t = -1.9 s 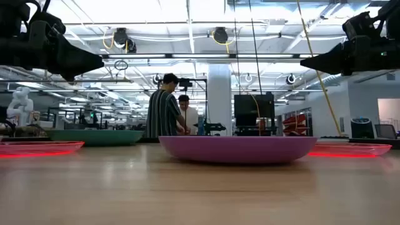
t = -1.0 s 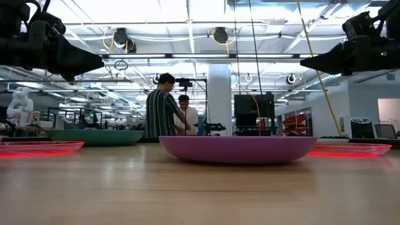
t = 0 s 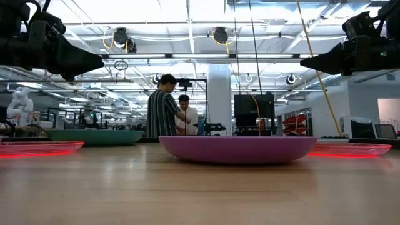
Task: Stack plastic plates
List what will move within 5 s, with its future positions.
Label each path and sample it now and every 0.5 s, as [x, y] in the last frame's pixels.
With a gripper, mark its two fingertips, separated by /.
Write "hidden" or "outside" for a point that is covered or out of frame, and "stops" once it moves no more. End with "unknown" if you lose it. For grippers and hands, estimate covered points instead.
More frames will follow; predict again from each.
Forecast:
robot's left gripper: [103, 64]/[101, 60] [103, 64]/[101, 60] [103, 64]/[101, 60] [104, 58]/[102, 53] [91, 8]/outside [95, 10]/outside [117, 22]/[119, 16] [114, 35]/[118, 34] [110, 40]/[113, 40] stops
robot's right gripper: [303, 68]/[303, 68] [303, 69]/[303, 69] [303, 69]/[303, 69] [303, 67]/[303, 67] [295, 48]/[295, 48] [272, 38]/[272, 38] [243, 48]/[243, 48] [198, 57]/[198, 57] [169, 80]/[169, 80] [148, 96]/[148, 96] [146, 93]/[146, 93]

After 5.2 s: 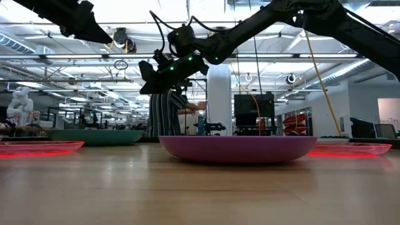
green plastic plate: [94, 137] [94, 137] [94, 137] [94, 137] [94, 137] [94, 137] [94, 136] [95, 124] [101, 102] [125, 66] [195, 79]
robot's left gripper: [109, 42]/[112, 42] [108, 44]/[111, 44] [109, 41]/[113, 41] [111, 36]/[115, 36] stops
robot's right gripper: [145, 93]/[145, 93] [152, 104]/[157, 106] [150, 121]/[155, 124] [143, 102]/[149, 106] [148, 128]/[154, 130] [146, 130]/[152, 133] [142, 136]/[148, 139] [144, 135]/[145, 135] [147, 112]/[147, 112] [165, 70]/[165, 70] [231, 75]/[231, 75]

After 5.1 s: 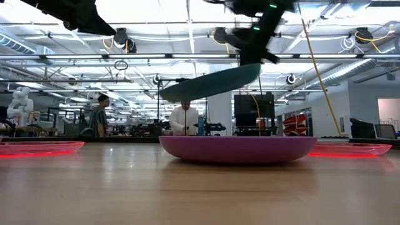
green plastic plate: [211, 84] [258, 106] [284, 126] [288, 131] [288, 135] stops
robot's left gripper: [112, 33]/[116, 33] [113, 31]/[116, 31] [113, 31]/[116, 31] [113, 31]/[116, 30] [115, 28]/[119, 25] [130, 46]/[135, 41] [163, 65]/[167, 57] [184, 86]/[187, 77] [185, 122]/[190, 120] [191, 128]/[196, 128] [194, 137]/[199, 137]
robot's right gripper: [244, 78]/[244, 78] [298, 100]/[298, 100] [322, 110]/[322, 110] [324, 111]/[328, 111] [313, 102]/[323, 103] [282, 61]/[288, 66] [278, 31]/[280, 36] [279, 25]/[281, 29] [279, 25]/[281, 29] [279, 30]/[281, 35] [280, 34]/[282, 39]

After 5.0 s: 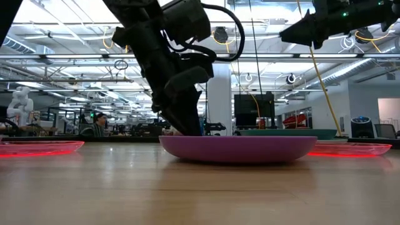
purple plastic plate: [238, 149] [239, 140] [227, 130] [219, 113] [234, 77] [240, 71] [241, 69] [245, 71] [249, 73] [251, 76] [249, 83]
robot's left gripper: [194, 137]/[199, 137] [197, 150]/[202, 149] [202, 142]/[202, 142] [195, 86]/[195, 86] [202, 62]/[203, 62] [206, 56]/[207, 56] [207, 54]/[207, 54] [210, 47]/[211, 46] [209, 47]/[215, 44] [195, 29]/[204, 28] [187, 37]/[192, 38]
robot's right gripper: [280, 34]/[282, 39] [283, 43]/[285, 48] [284, 45]/[284, 51] [272, 39]/[270, 46] [262, 44]/[261, 49] [264, 51]/[264, 57] [264, 51]/[264, 57] [260, 48]/[260, 50] [260, 55]/[260, 56] [264, 71]/[264, 72] [261, 79]/[261, 79]

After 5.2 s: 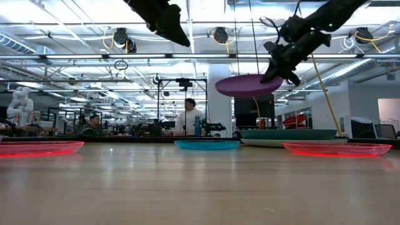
robot's left gripper: [183, 43]/[188, 45] [181, 46]/[185, 48] [181, 47]/[185, 48] [180, 47]/[185, 48] [167, 59]/[171, 60] [162, 67]/[158, 69] [161, 86]/[159, 91] [155, 91]/[153, 96] [157, 90]/[155, 95] stops
robot's right gripper: [262, 83]/[262, 84] [289, 103]/[289, 103] [296, 117]/[297, 118] [299, 119]/[304, 120] [287, 89]/[293, 93] [284, 67]/[289, 73] [309, 90]/[317, 97] [385, 113]/[392, 113] [377, 115]/[387, 115] [363, 134]/[374, 134] [353, 142]/[363, 143]

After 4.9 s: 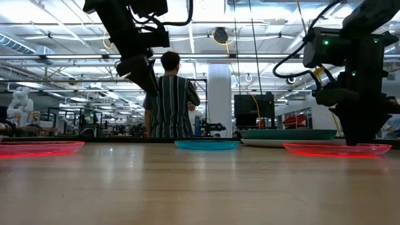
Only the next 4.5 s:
translucent pink plate: [337, 149] [337, 149] [325, 150] [311, 148] [278, 129] [246, 107] [231, 89] [244, 94] [295, 145] [296, 150]
robot's left gripper: [157, 90]/[156, 95] [157, 90]/[156, 95] [157, 90]/[156, 95] [158, 89]/[157, 94] [167, 82]/[167, 86] [173, 70]/[175, 70] [186, 29]/[186, 22] [174, 39]/[170, 34] [76, 86]/[52, 74] [5, 134]/outside
robot's right gripper: [354, 140]/[364, 140] [348, 142]/[356, 143] [331, 138]/[334, 139] [329, 137]/[329, 137] [284, 110]/[284, 110] [270, 99]/[270, 99] [258, 87]/[258, 87] [261, 92]/[261, 92] [301, 128]/[301, 128] [306, 130]/[309, 132]

